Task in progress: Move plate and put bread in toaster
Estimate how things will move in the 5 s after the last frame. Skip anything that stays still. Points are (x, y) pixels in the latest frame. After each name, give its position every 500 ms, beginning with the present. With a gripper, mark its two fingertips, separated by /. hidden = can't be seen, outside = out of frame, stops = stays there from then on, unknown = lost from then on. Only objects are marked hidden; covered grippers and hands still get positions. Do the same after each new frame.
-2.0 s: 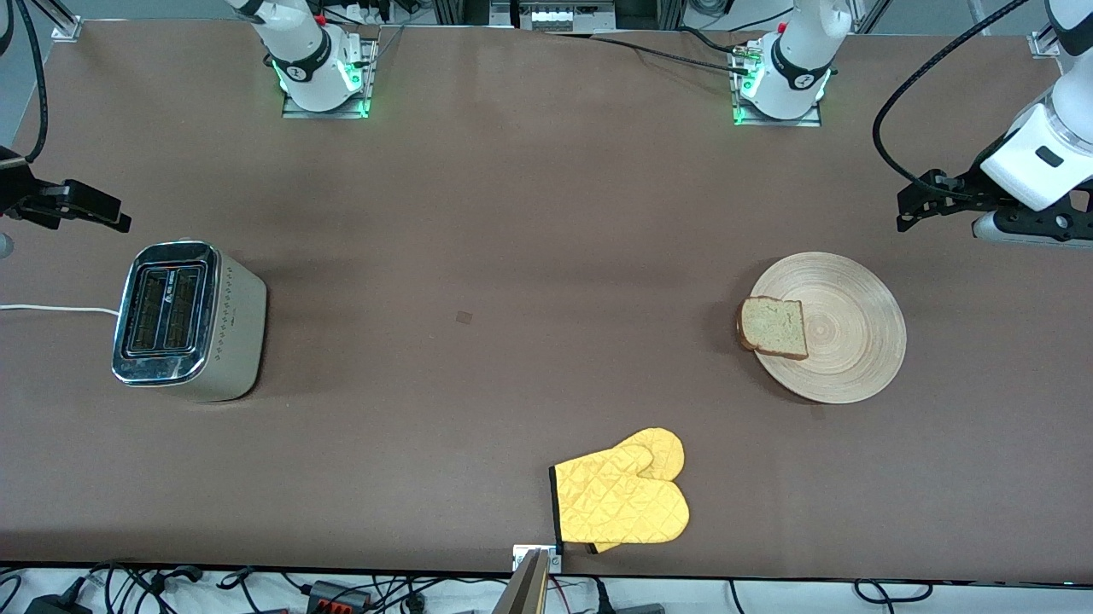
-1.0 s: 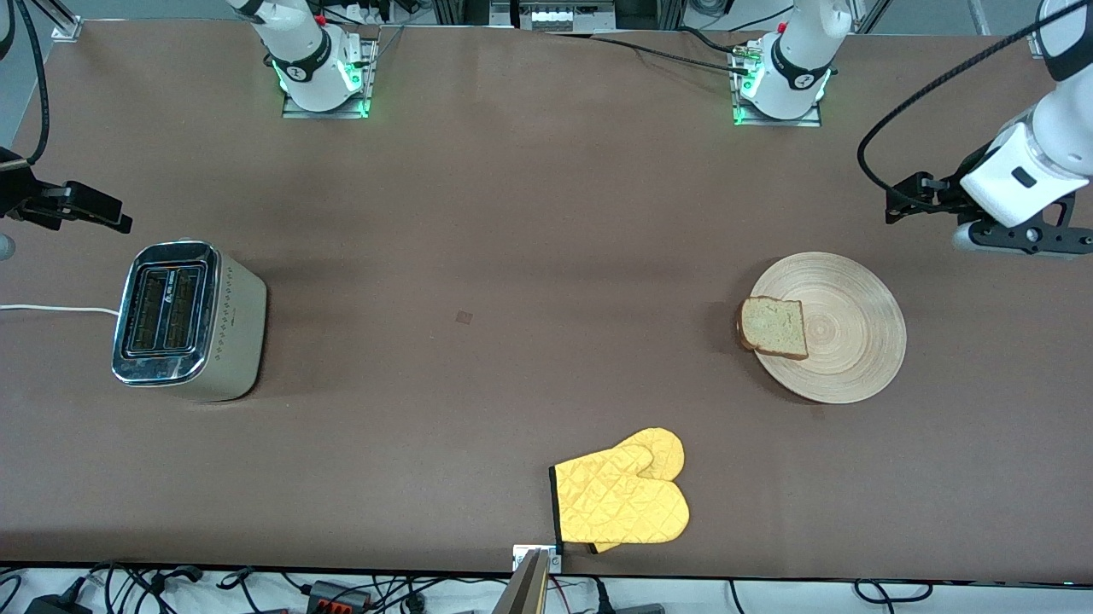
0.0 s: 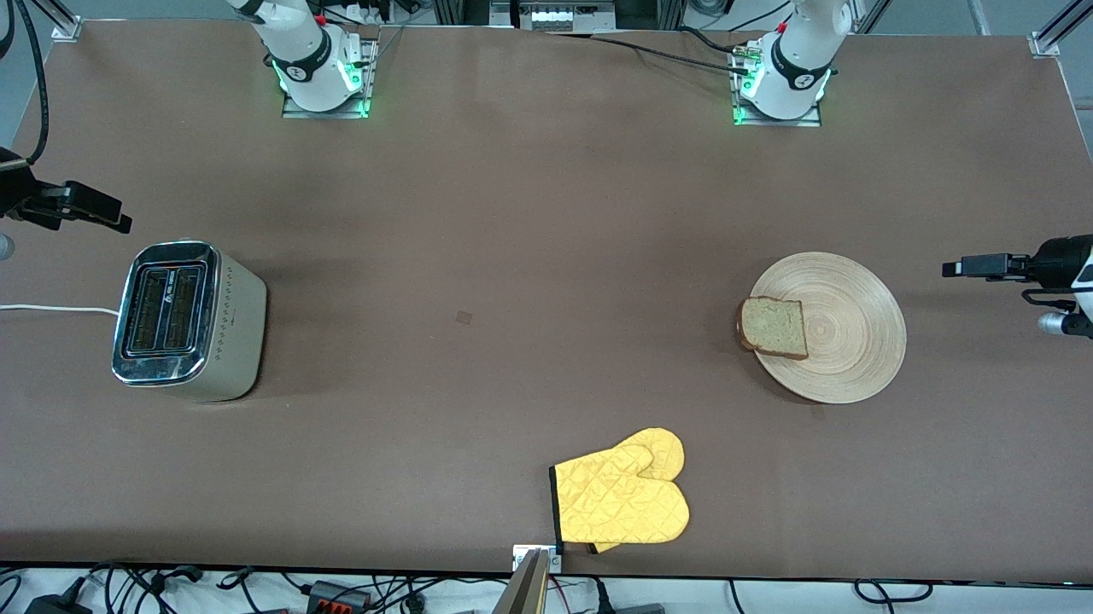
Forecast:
round wooden plate: (827, 327) (827, 327) (827, 327) (822, 327) (812, 325) (803, 324) (726, 326) (606, 344) (508, 335) (469, 316) (466, 314)
slice of bread: (774, 327) (774, 327) (774, 327) (768, 324) (757, 316) (747, 309) (671, 301) (550, 326) (454, 323) (417, 307) (415, 304)
robot's left gripper: (944, 271)/(984, 276) (930, 292)/(948, 301) (904, 308)/(913, 319) (879, 315)/(882, 324) (876, 319)/(877, 321) (859, 320)/(859, 321) (795, 327)/(795, 328) (666, 344)/(667, 345) (567, 329)/(568, 329) (526, 308)/(528, 309) (520, 308)/(528, 312)
robot's right gripper: (61, 224)/(125, 227) (61, 224)/(125, 227) (61, 224)/(125, 227) (61, 224)/(125, 227) (61, 224)/(125, 227) (61, 224)/(125, 227) (61, 224)/(125, 227) (61, 224)/(125, 227) (62, 224)/(126, 227) (99, 237)/(160, 237) (171, 246)/(223, 245)

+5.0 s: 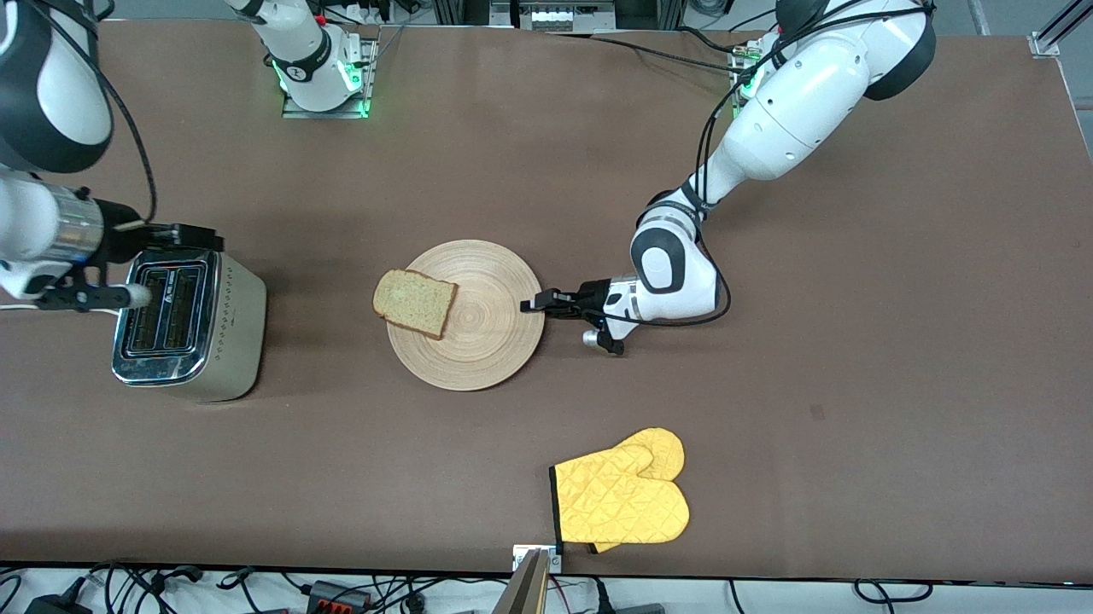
slice of bread: (415, 304) (415, 304) (415, 304) (415, 304) (415, 304) (415, 304) (415, 304) (417, 304) (422, 305) (417, 305) (383, 306)
robot's left gripper: (520, 308)/(528, 311) (547, 321)/(567, 335) (628, 322)/(646, 348) (683, 320)/(707, 352) (745, 318)/(783, 348) (829, 290)/(891, 313) (914, 272)/(986, 274) (911, 235)/(981, 236) (907, 229)/(977, 230) stops
robot's right gripper: (168, 246)/(221, 245) (249, 256)/(295, 261) (299, 262)/(343, 265) (323, 269)/(360, 275) (337, 282)/(373, 284) (353, 290)/(389, 292) (363, 293)/(395, 297) (369, 295)/(400, 298) (378, 302)/(400, 304) (388, 305)/(396, 305) (390, 309)/(393, 310)

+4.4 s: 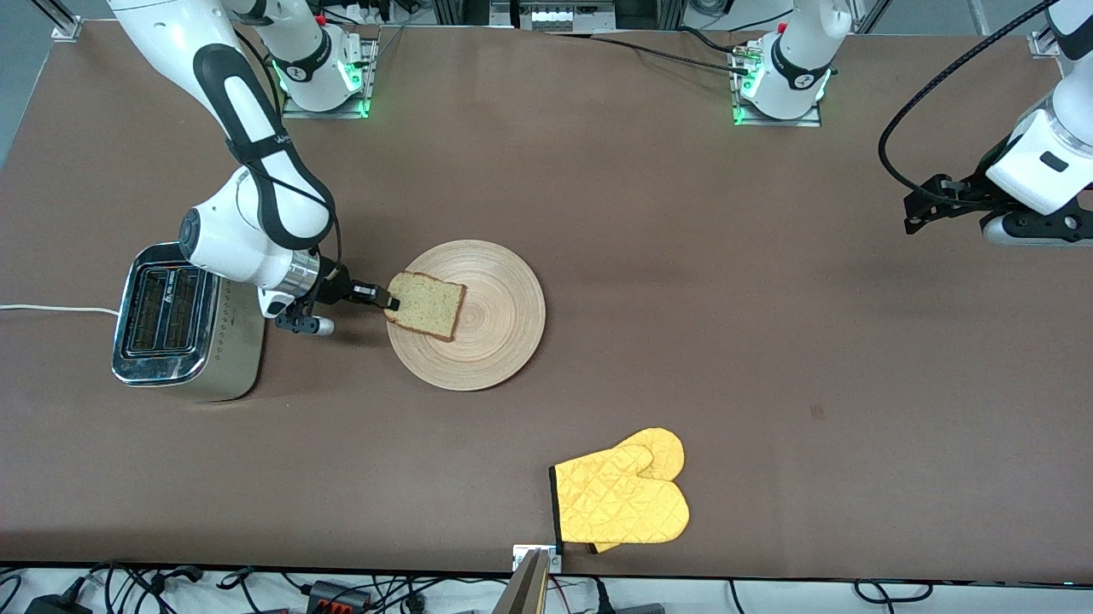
slice of bread: (425, 305) (391, 306) (357, 306) (323, 307) (252, 297) (182, 286) (152, 287) (158, 297) (162, 308) stops
robot's right gripper: (387, 305)/(396, 306) (391, 306)/(394, 306) (366, 323)/(369, 323) (289, 310)/(292, 310) (226, 276)/(230, 276) (147, 286)/(153, 286) (106, 294)/(112, 294) (125, 309)/(131, 308) (132, 323)/(138, 322) (130, 327)/(161, 323) (111, 327)/(175, 316)

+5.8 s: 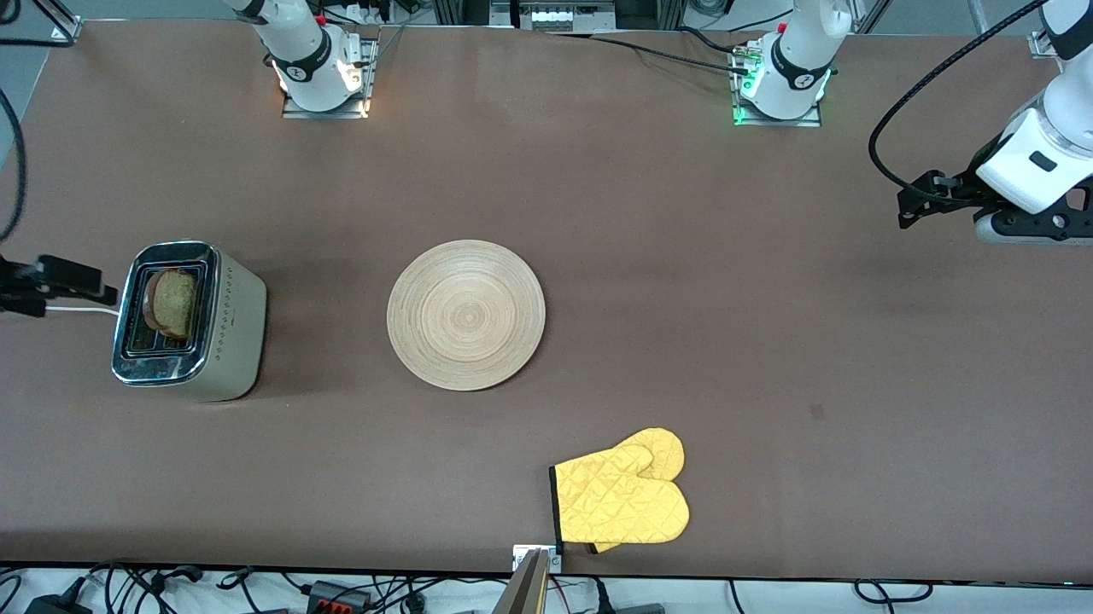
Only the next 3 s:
robot's right gripper: (49, 307)/(114, 296) (49, 280)/(114, 268) (46, 271)/(110, 261) (22, 214)/(90, 208) (29, 218)/(101, 211) (30, 223)/(101, 216) (26, 225)/(94, 220)

